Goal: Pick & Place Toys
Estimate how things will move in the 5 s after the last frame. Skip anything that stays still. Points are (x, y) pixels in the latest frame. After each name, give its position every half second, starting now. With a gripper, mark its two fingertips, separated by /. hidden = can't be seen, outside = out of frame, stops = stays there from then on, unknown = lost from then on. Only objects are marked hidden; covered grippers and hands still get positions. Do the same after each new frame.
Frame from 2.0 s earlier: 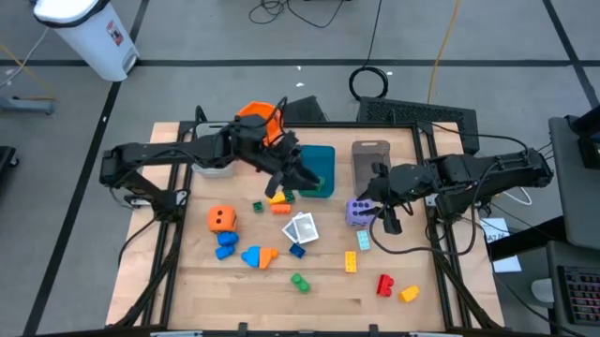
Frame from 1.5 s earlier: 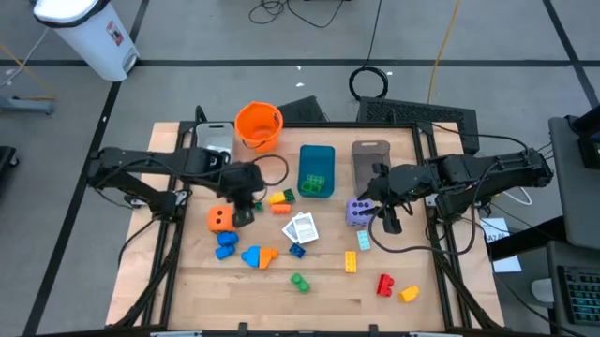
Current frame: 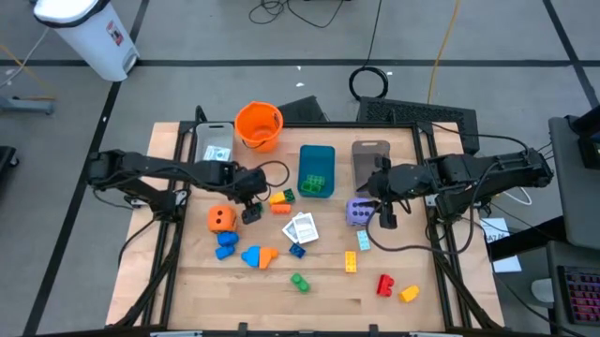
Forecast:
small green brick: (258, 207) hidden hidden hidden hidden (310, 160) (316, 160) (317, 160) (325, 150) (334, 144) (328, 161)
robot's left gripper: (254, 193)/(260, 210) (258, 196)/(263, 213) (255, 201)/(260, 218) (260, 208)/(264, 214) (292, 180)/(296, 186) (314, 160)/(315, 165) (321, 160)/(321, 163) (321, 159)/(321, 163) (321, 147)/(317, 154) (290, 112)/(285, 120) (260, 119)/(252, 128)
robot's right gripper: (358, 204)/(357, 192) (358, 202)/(357, 191) (358, 202)/(357, 191) (356, 202)/(356, 190) (342, 198)/(341, 185) (323, 170)/(327, 155) (312, 173)/(318, 151) (308, 165)/(313, 150) (314, 152)/(320, 140) (321, 139)/(326, 127) (309, 165)/(311, 156)

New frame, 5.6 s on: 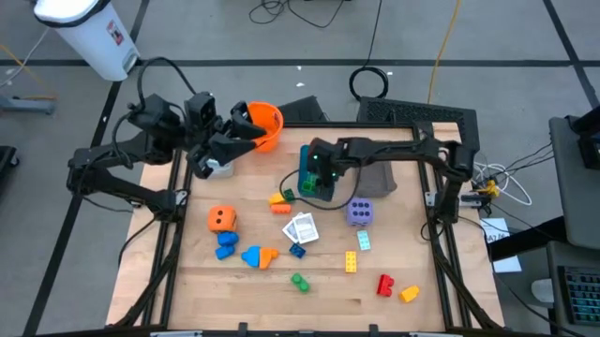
red toy block: (385, 286) (385, 286) (385, 286) (385, 286) (385, 286) (385, 285) (382, 285) (380, 285) (375, 281) (365, 273) (358, 234)
robot's left gripper: (266, 133)/(256, 145) (267, 139)/(259, 150) (267, 142)/(259, 153) (272, 179)/(267, 189) (281, 189)/(276, 201) (315, 209)/(310, 218) (320, 218)/(316, 226) (319, 217)/(315, 224) (319, 217)/(315, 224) (320, 216)/(317, 223) (324, 198)/(322, 206)
robot's right gripper: (316, 188)/(318, 180) (317, 189)/(320, 178) (304, 180)/(306, 169) (344, 210)/(342, 192) (389, 268)/(377, 252) (399, 296)/(382, 287) (396, 290)/(381, 282) (388, 286)/(374, 277) (382, 289)/(372, 281) (371, 279)/(362, 269) (358, 239)/(355, 224)

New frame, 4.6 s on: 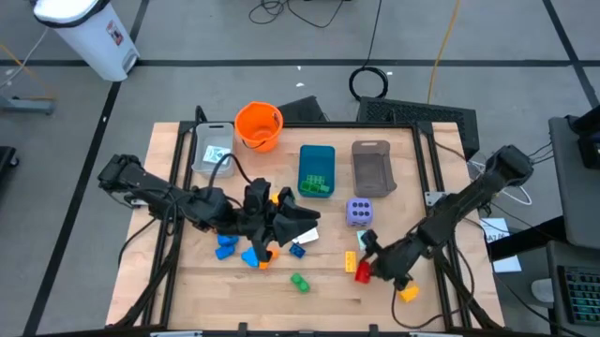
red toy block: (363, 271) (356, 225) (345, 191) (334, 156) (330, 153) (326, 149) (322, 145) (321, 138) (319, 130) (318, 123) (320, 138)
robot's left gripper: (320, 215)/(317, 223) (325, 188)/(324, 196) (309, 138)/(313, 149) (293, 110)/(301, 133) (323, 142)/(328, 170) (320, 132)/(326, 158) (319, 130)/(324, 154) (322, 136)/(325, 151) (326, 131)/(330, 146) (316, 115)/(321, 130) (325, 135)/(328, 146)
robot's right gripper: (367, 274)/(359, 263) (357, 229)/(355, 214) (351, 183)/(352, 168) (335, 164)/(336, 151) (328, 160)/(329, 148) (325, 155)/(326, 142) (323, 153)/(324, 140) (323, 152)/(324, 140) (323, 157)/(324, 141) (347, 150)/(349, 134) (355, 168)/(358, 154)

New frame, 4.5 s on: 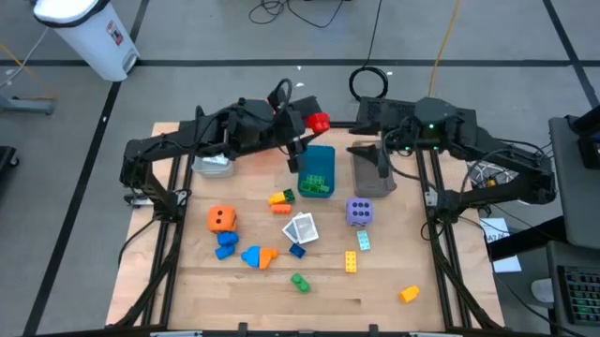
red toy block: (318, 123) (320, 138) (322, 154) (325, 170) (327, 183) (328, 188) stops
robot's left gripper: (316, 115)/(321, 130) (325, 135)/(328, 146) (326, 154)/(329, 164) (320, 169)/(322, 178) (327, 181)/(329, 191) (326, 172)/(330, 183) (324, 142)/(325, 153) (321, 172)/(317, 188) (325, 202)/(320, 217) (348, 244)/(344, 260) (363, 266)/(359, 280)
robot's right gripper: (347, 150)/(349, 134) (355, 168)/(358, 154) (353, 203)/(356, 193) (358, 216)/(361, 208) (356, 213)/(359, 205) (354, 213)/(357, 204) (351, 189)/(347, 183) (373, 197)/(362, 185) (370, 264)/(362, 247) (420, 304)/(409, 288) (419, 307)/(408, 294)

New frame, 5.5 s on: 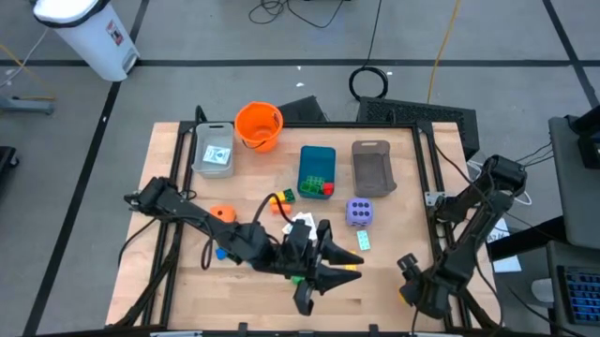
yellow curved block: (407, 294) (401, 290) (383, 286) (360, 243) (350, 205) (347, 197) (346, 194) stops
robot's left gripper: (364, 262)/(361, 276) (365, 259)/(363, 270) (365, 257)/(363, 268) (353, 228)/(354, 238) (350, 207)/(352, 216) (346, 193)/(348, 202) (346, 191)/(348, 200) stops
robot's right gripper: (417, 300)/(408, 287) (409, 296)/(402, 284) (384, 294)/(380, 286) (357, 252)/(354, 243) (349, 208)/(348, 199) (346, 197)/(345, 189) stops

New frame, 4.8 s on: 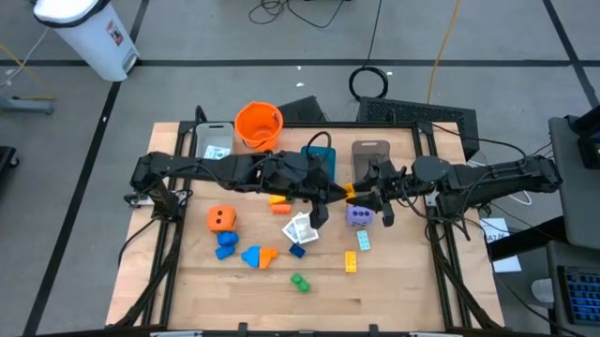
yellow curved block: (346, 191) (346, 191) (345, 190) (328, 176) (311, 162) (314, 174) (315, 176) (321, 166) stops
robot's left gripper: (346, 192)/(346, 196) (345, 191)/(346, 196) (346, 193)/(346, 193) (343, 178)/(343, 178) (310, 163)/(310, 163) (314, 178)/(314, 178) (312, 176)/(313, 182) (326, 164)/(325, 173) (325, 157)/(320, 170) (328, 151)/(326, 166) (327, 136)/(327, 150)
robot's right gripper: (346, 200)/(345, 191) (346, 199)/(345, 191) (347, 199)/(344, 189) (355, 188)/(353, 174) (360, 175)/(360, 162) (357, 179)/(358, 168) (356, 174)/(359, 163) (357, 171)/(359, 159) stops

